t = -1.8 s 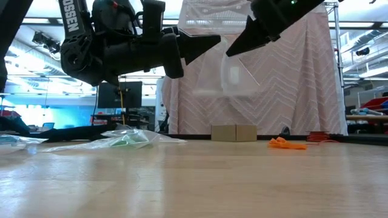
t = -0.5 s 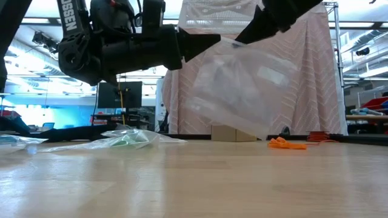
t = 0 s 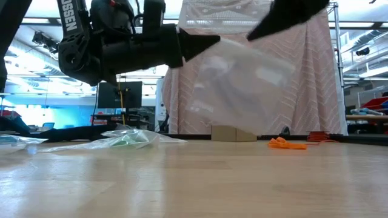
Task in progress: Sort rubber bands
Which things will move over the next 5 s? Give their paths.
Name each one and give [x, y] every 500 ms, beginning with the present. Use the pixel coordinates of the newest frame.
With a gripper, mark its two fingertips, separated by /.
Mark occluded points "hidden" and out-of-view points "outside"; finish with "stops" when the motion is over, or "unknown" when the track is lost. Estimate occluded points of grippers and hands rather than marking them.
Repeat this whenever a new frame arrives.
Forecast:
clear zip bag with white label: [241, 86] [228, 79] [231, 78] [232, 77] [232, 78] [230, 78] [218, 72] [210, 67] [207, 65] [209, 68] [227, 68]
robot's left gripper: [219, 38]/[219, 38] [208, 33]/[208, 33] [208, 29]/[208, 29] [208, 27]/[209, 27] [209, 29]/[209, 29] [209, 28]/[209, 28] [208, 26]/[209, 26] [209, 24]/[209, 24] [209, 22]/[209, 22] [209, 23]/[209, 23] [204, 18]/[203, 18]
robot's right gripper: [248, 36]/[247, 37] [261, 32]/[261, 32] [238, 22]/[239, 23] [226, 24]/[226, 25] [224, 27]/[224, 28] [225, 29]/[225, 30] [225, 42]/[225, 43] [223, 42]/[224, 42] [222, 45]/[222, 45] [221, 42]/[221, 42] [226, 20]/[226, 20]

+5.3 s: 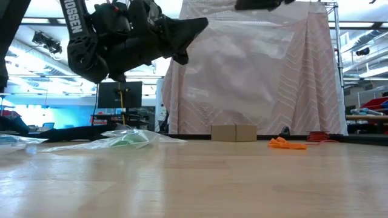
clear zip bag with white label: [238, 68] [237, 67] [239, 65] [236, 66] [228, 66] [228, 67] [237, 75] [236, 79] [234, 74] [237, 70] [237, 69]
robot's left gripper: [206, 20]/[206, 20] [208, 19]/[208, 18] [208, 19]/[208, 19] [209, 20]/[209, 20] [209, 20]/[208, 20] [209, 20]/[208, 20] [211, 27]/[211, 27] stops
robot's right gripper: [237, 2]/[235, 5] [227, 14]/[226, 16] [225, 15]/[224, 18] [225, 16]/[224, 19] [227, 29]/[227, 31] [227, 25]/[226, 29] [226, 24]/[225, 29] [221, 18]/[221, 22] [222, 13]/[223, 18] [225, 19]/[225, 23] [227, 22]/[227, 25]

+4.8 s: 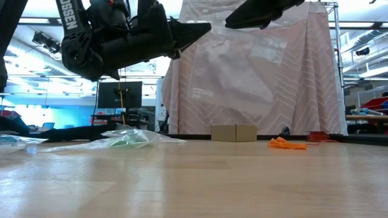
clear zip bag with white label: [237, 69] [237, 70] [235, 71] [232, 72] [231, 73] [226, 72] [239, 66] [238, 68] [231, 71] [214, 70] [221, 70]
robot's right gripper: [226, 22]/[226, 26] [227, 26]/[227, 29] [225, 23]/[225, 27] [226, 29]/[226, 32] [227, 31]/[227, 34] [225, 30]/[225, 33] [224, 19]/[223, 24] [226, 23]/[224, 28] [227, 27]/[225, 32] [230, 41]/[229, 44] [223, 30]/[222, 33]

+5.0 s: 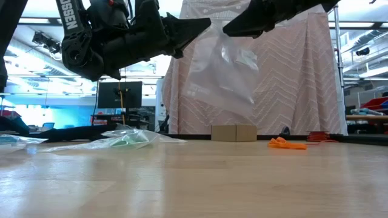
clear zip bag with white label: [221, 70] [225, 56] [225, 42] [224, 29] [231, 58] [238, 66] [239, 68] [238, 69] [236, 71] [239, 67] [239, 68]
robot's right gripper: [223, 30]/[222, 33] [226, 36]/[225, 39] [224, 29]/[223, 31] [239, 5]/[232, 12] [262, 79]/[260, 80] outside [232, 11]/[228, 15] [227, 17]/[223, 21] [227, 24]/[224, 29] [224, 25]/[221, 30] [224, 24]/[222, 29]

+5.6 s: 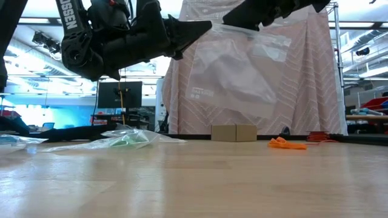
robot's right gripper: [223, 19]/[221, 25] [224, 23]/[222, 29] [224, 24]/[221, 30] [223, 26]/[222, 31] [223, 28]/[222, 34] [224, 29]/[222, 34] [222, 23]/[220, 29] [224, 28]/[223, 34] [224, 31]/[223, 36] [224, 31]/[223, 36] [220, 22]/[219, 28]

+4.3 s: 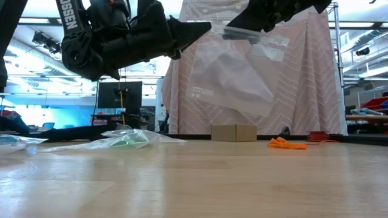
clear zip bag with white label: [238, 69] [237, 71] [237, 73] [237, 73] [237, 73] [237, 73] [238, 71] [237, 74] [240, 73] [234, 78] [235, 74]
robot's left gripper: [210, 25]/[210, 24] [211, 27]/[211, 27] [211, 28]/[211, 27] [211, 28]/[211, 27] [211, 28]/[211, 27] [211, 28]/[211, 28] [211, 27]/[211, 27] [212, 29]/[212, 28] [212, 29]/[212, 28] [211, 36]/[211, 36] [212, 28]/[212, 28]
robot's right gripper: [224, 31]/[223, 36] [222, 27]/[221, 33] [218, 19]/[217, 25] [219, 20]/[218, 26] [218, 19]/[217, 25] [218, 19]/[217, 25] [217, 17]/[216, 23] [222, 23]/[221, 30] [228, 36]/[227, 41] [236, 14]/[234, 18] [231, 20]/[230, 24]

